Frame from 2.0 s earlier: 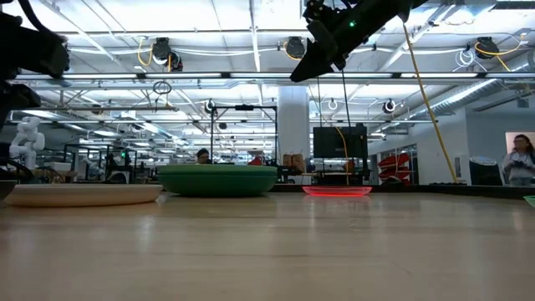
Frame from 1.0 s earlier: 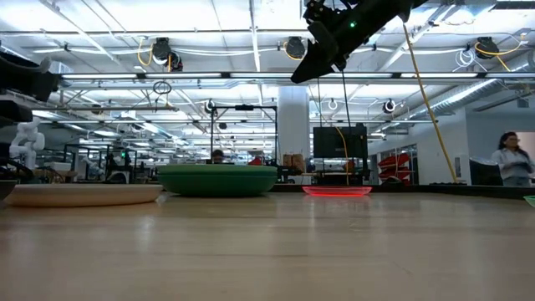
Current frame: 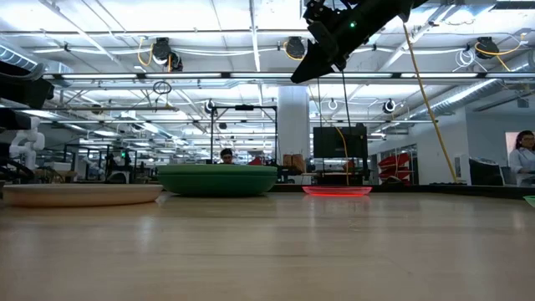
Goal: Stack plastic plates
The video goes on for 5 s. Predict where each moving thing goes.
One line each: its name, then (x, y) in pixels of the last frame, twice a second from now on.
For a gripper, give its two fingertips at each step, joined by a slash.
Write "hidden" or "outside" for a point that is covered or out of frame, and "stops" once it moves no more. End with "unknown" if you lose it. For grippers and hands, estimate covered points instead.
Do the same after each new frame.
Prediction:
black plate: hidden hidden hidden (151, 96) (196, 112) (204, 142) (204, 144) (205, 148) (206, 159) (207, 166) (207, 166)
robot's left gripper: outside outside (44, 91)/(44, 91) (138, 78)/(138, 78) (177, 101)/(177, 100) (184, 130)/(184, 130) (188, 128)/(189, 128) stops
robot's right gripper: (292, 80)/(295, 81) (293, 80)/(295, 81) (300, 87)/(301, 88) (317, 87)/(317, 88) (326, 82)/(327, 84) stops

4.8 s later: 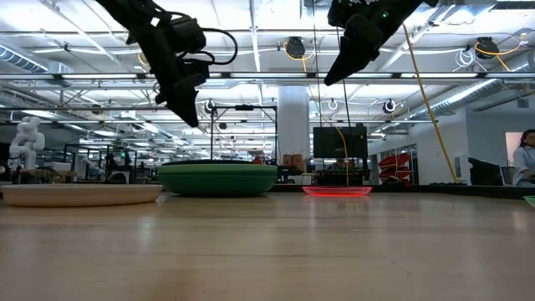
beige plate: (82, 195) (82, 195) (82, 195) (82, 195) (82, 195) (82, 195) (82, 195) (82, 195) (82, 195) (87, 195) (97, 195)
robot's left gripper: (196, 125)/(197, 125) (155, 130)/(154, 129) (132, 119)/(131, 118) (86, 141)/(89, 140) (69, 146)/(73, 145) (75, 151)/(85, 153) (81, 161)/(90, 165) (85, 175)/(93, 178) (86, 184)/(94, 187) (80, 194)/(89, 197) (84, 196)/(88, 197)
robot's right gripper: (325, 82)/(326, 83) (324, 92)/(325, 93) (324, 93)/(325, 94) (320, 90)/(321, 91) stops

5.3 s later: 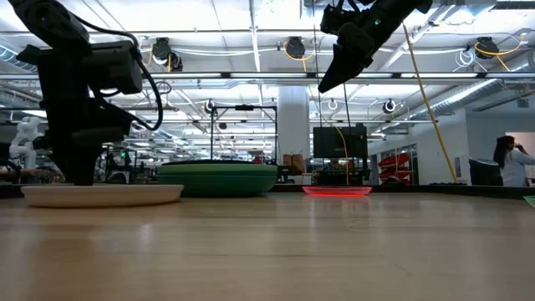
beige plate: (103, 195) (122, 181) (157, 144) (187, 116) (194, 123) (201, 142) (205, 145) (205, 146) (206, 146) hidden hidden
robot's left gripper: (86, 196)/(86, 196) (109, 168)/(109, 168) (153, 119)/(153, 119) (166, 108)/(166, 108) (173, 113)/(173, 113) (180, 131)/(180, 131) (184, 132)/(185, 132) (183, 133)/(184, 133) (184, 133)/(186, 133) (184, 133)/(185, 133) (184, 133)/(190, 132)

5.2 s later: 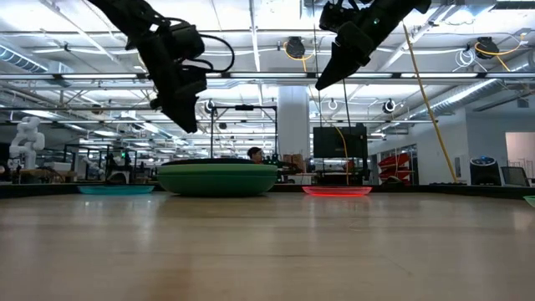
translucent pink plate: (337, 191) (337, 191) (337, 191) (337, 191) (337, 191) (337, 191) (337, 191) (337, 191) (336, 189) (333, 181) (327, 164)
robot's left gripper: (191, 131)/(196, 131) (199, 123)/(202, 124) (195, 94)/(199, 93) (191, 47)/(192, 43) (188, 48)/(189, 45) (184, 57)/(184, 54) (183, 58)/(184, 56) stops
robot's right gripper: (317, 87)/(317, 88) (317, 87)/(319, 89) (340, 123)/(343, 125) (339, 132)/(344, 134) (316, 130)/(321, 133) (337, 177)/(337, 175) (332, 186)/(333, 184) (335, 192)/(337, 190) (333, 193)/(333, 193) (334, 189)/(334, 188) (323, 157)/(323, 157)

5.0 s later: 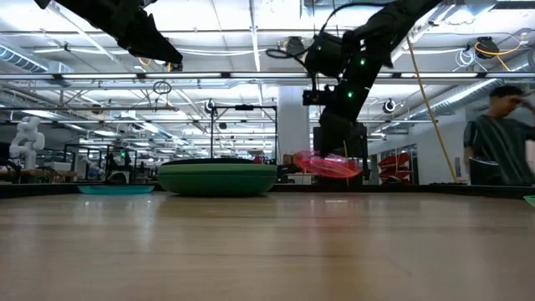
translucent pink plate: (327, 164) (309, 135) (294, 119) (278, 121) (250, 126) (226, 141) (216, 151) hidden hidden hidden hidden
robot's left gripper: (182, 61)/(182, 58) (182, 59)/(183, 57) (183, 58)/(184, 55) (183, 58)/(184, 55) (183, 58)/(184, 55) (183, 58)/(184, 56) (183, 58)/(184, 56) (183, 58)/(184, 56) (181, 62)/(182, 59) (181, 48)/(180, 42) (186, 42)/(185, 35)
robot's right gripper: (323, 157)/(323, 157) (306, 126)/(306, 126) (292, 109)/(292, 109) (276, 113)/(276, 113) (250, 120)/(250, 120) (225, 137)/(225, 137) (218, 148)/(218, 148) (218, 148)/(218, 147) (221, 156)/(222, 154) (251, 167)/(250, 165) (284, 142)/(283, 141)

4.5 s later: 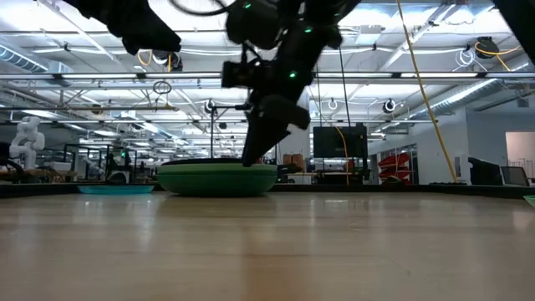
translucent light green plate: (533, 204) (533, 204) (533, 204) (533, 204) (533, 204) (533, 204) (533, 204) (533, 204) (533, 204) (525, 201) (470, 175)
robot's left gripper: (181, 48)/(180, 42) (186, 42)/(185, 35) (186, 42)/(185, 36) (184, 45)/(183, 39) (184, 45)/(183, 40) (184, 45)/(182, 41) (173, 64)/(170, 61) stops
robot's right gripper: (251, 167)/(250, 165) (284, 142)/(283, 141) (285, 138)/(284, 138) (286, 138)/(285, 138) (287, 139)/(286, 138) (351, 134)/(351, 138) outside outside outside outside (476, 143)/(476, 143)

